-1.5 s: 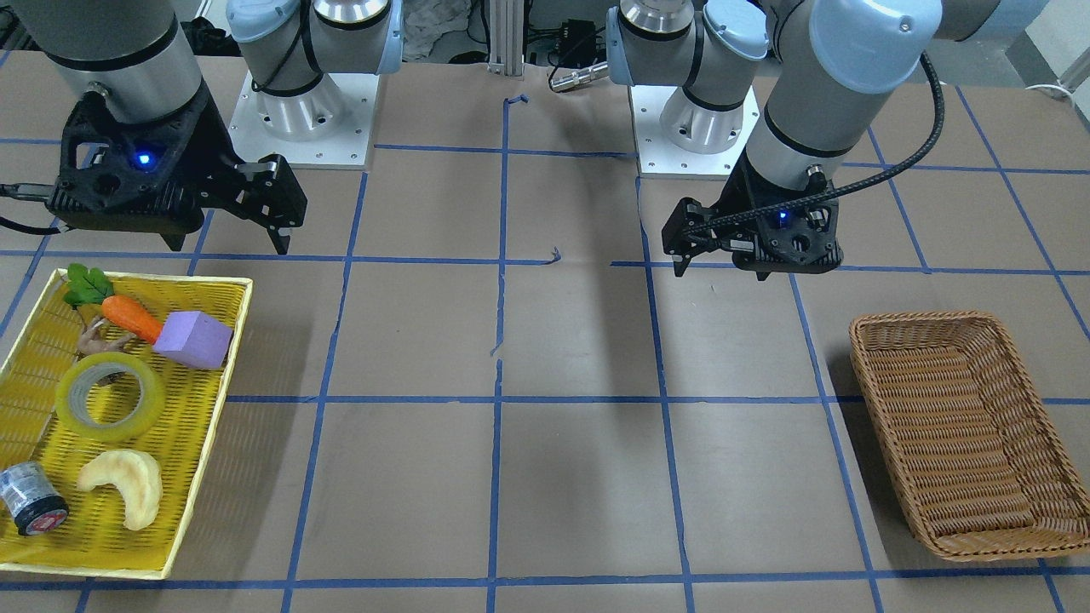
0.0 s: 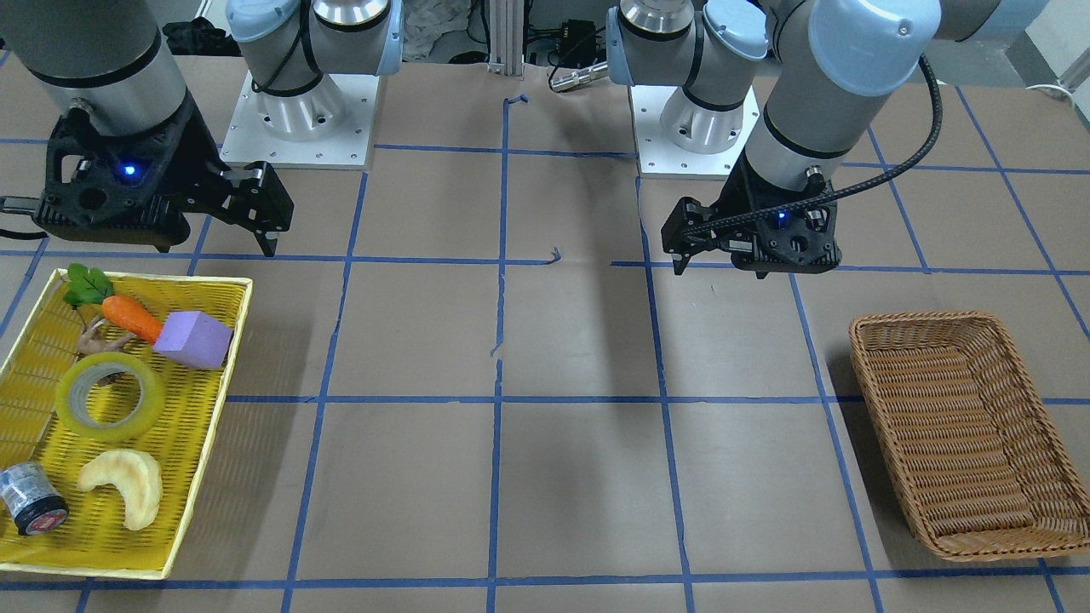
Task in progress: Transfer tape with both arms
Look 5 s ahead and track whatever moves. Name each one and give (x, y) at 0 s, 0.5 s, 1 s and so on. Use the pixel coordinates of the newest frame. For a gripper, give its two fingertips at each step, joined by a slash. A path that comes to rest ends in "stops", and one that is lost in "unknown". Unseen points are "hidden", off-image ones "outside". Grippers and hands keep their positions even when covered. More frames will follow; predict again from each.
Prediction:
yellow tape roll: (109, 397) (109, 397) (109, 397) (109, 397) (109, 397) (109, 397) (112, 399) (120, 404) (128, 409) (200, 415) (380, 423)
robot's right gripper: (269, 248)/(173, 244) (264, 251)/(169, 247) (231, 267)/(136, 262) (173, 316)/(77, 319) (91, 370)/(3, 384) (104, 387)/(31, 403) (109, 397)/(60, 409) (79, 407)/(62, 411) (54, 417)/(33, 421) (229, 431)/(210, 433) (415, 429)/(399, 430)

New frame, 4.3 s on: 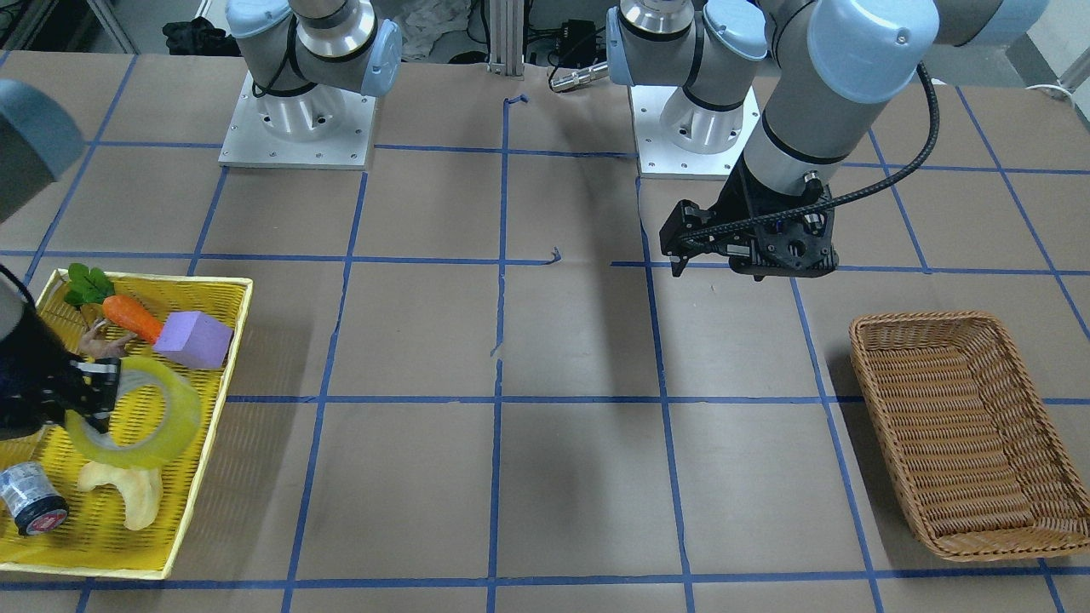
yellow tape roll: (133, 412) (313, 420) (484, 428) stops
robot's left gripper: (753, 274)/(679, 271) (756, 274)/(682, 271) (758, 274)/(684, 271) (758, 274)/(684, 271) (757, 274)/(684, 271) (754, 276)/(680, 272) (724, 297)/(650, 293) (638, 335)/(567, 332) (588, 397)/(521, 393) (569, 434)/(506, 431) (558, 433)/(505, 430)
robot's right gripper: (150, 429)/(130, 432) (360, 432)/(343, 433) (457, 434)/(442, 436) (473, 439)/(454, 442) (484, 415)/(417, 424) (401, 312)/(319, 316) (333, 215)/(245, 213) (330, 204)/(241, 202) stops

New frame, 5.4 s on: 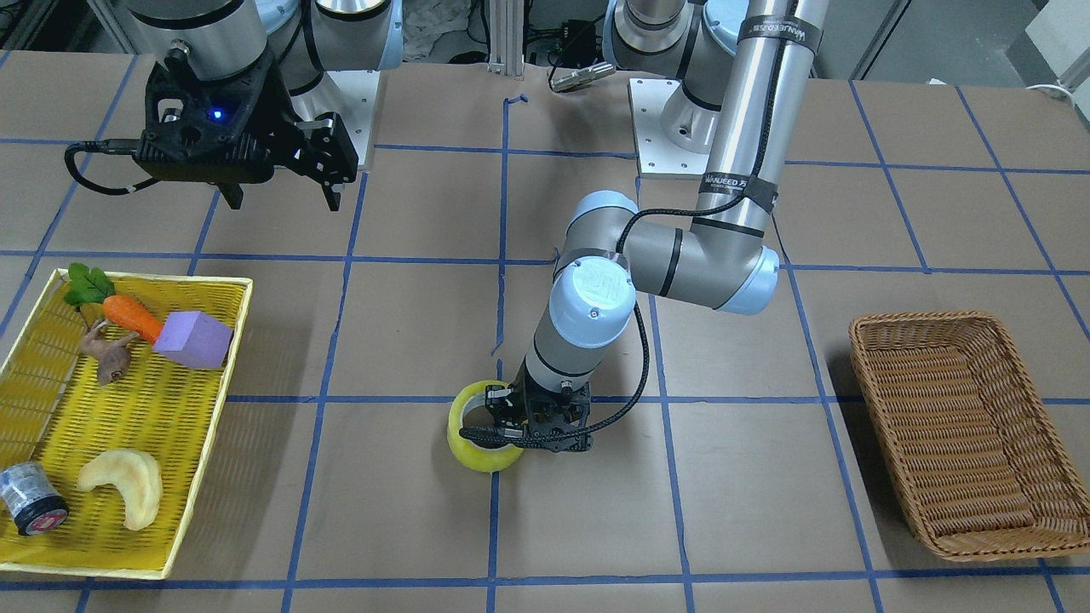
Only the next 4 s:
yellow tape roll: (489, 426) (599, 425) (730, 416) (877, 395) (933, 389) (959, 390) (959, 397) stops
robot's left gripper: (530, 428)/(515, 427) (605, 430)/(589, 429) (764, 420)/(749, 421) (923, 393)/(908, 393) (980, 385)/(965, 384) (1007, 404)/(990, 402) (1035, 422)/(984, 418) (940, 403)/(868, 402) (808, 315)/(734, 312)

